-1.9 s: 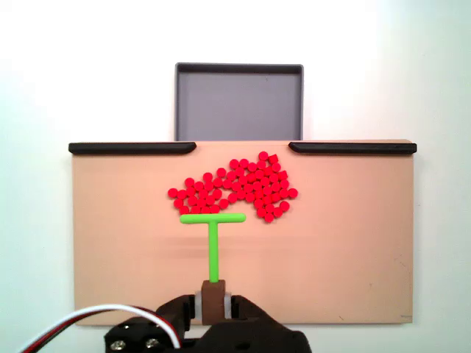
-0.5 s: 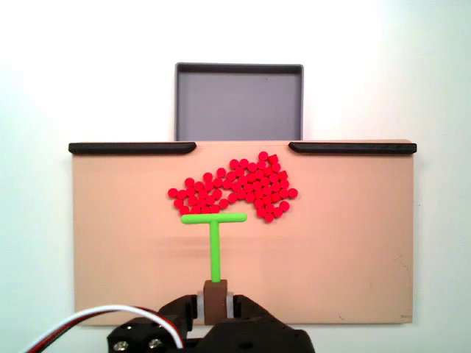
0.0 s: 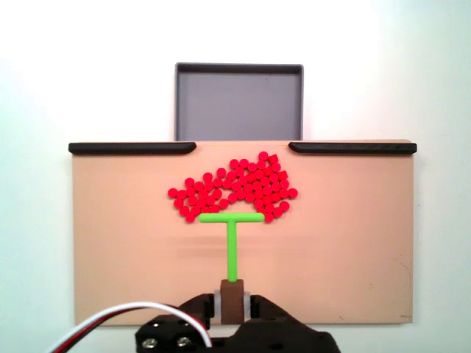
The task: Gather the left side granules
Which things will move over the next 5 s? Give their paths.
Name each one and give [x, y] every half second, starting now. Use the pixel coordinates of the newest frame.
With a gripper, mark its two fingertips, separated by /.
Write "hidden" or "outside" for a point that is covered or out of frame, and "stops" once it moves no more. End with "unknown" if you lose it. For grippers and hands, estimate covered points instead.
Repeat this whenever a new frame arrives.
green T-shaped pusher with brown handle: [232, 263] [253, 261] [205, 241] [162, 238] [130, 244] [123, 235] [116, 226] [116, 219] [117, 213] [118, 207] [118, 196]
black robot gripper: [218, 294]/[247, 295] [235, 290]/[264, 296] [177, 265]/[205, 280] [129, 250]/[148, 271] [93, 247]/[107, 273] [89, 230]/[95, 258] [84, 214]/[84, 243] [84, 208]/[85, 236] [85, 203]/[86, 229] [85, 197]/[88, 223] [86, 185]/[88, 211]

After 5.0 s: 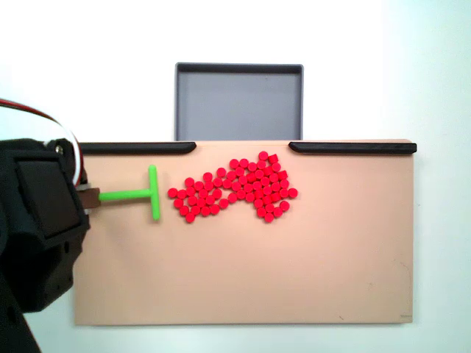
green T-shaped pusher with brown handle: [118, 196] [124, 197] [127, 198] [129, 198] [131, 197] [132, 197] [138, 196] [146, 194] [153, 192] [161, 190] [169, 189]
black robot gripper: [86, 185]/[88, 211] [93, 186]/[96, 211] [97, 188]/[99, 213] [99, 187]/[101, 212] [101, 186]/[102, 211] [103, 185]/[104, 210] [109, 184]/[110, 209] [118, 183]/[118, 208] [126, 181]/[126, 206] [134, 179]/[134, 204] [142, 176]/[142, 201]

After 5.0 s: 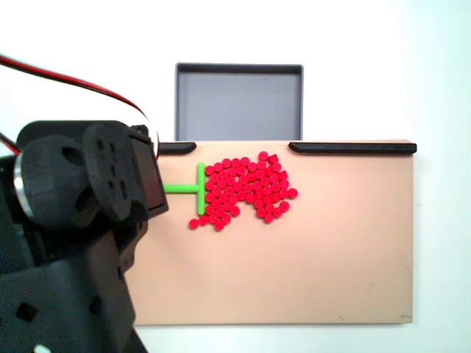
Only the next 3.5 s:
green T-shaped pusher with brown handle: [169, 189] [172, 188] [180, 188] [176, 204] [183, 218] [208, 231] [234, 243] [238, 249]
black robot gripper: [142, 176]/[142, 201] [146, 176]/[146, 201] [155, 175]/[155, 200] [143, 199]/[151, 225] [150, 223]/[165, 246] [183, 246]/[203, 260] [215, 269]/[242, 275] [223, 280]/[252, 281]

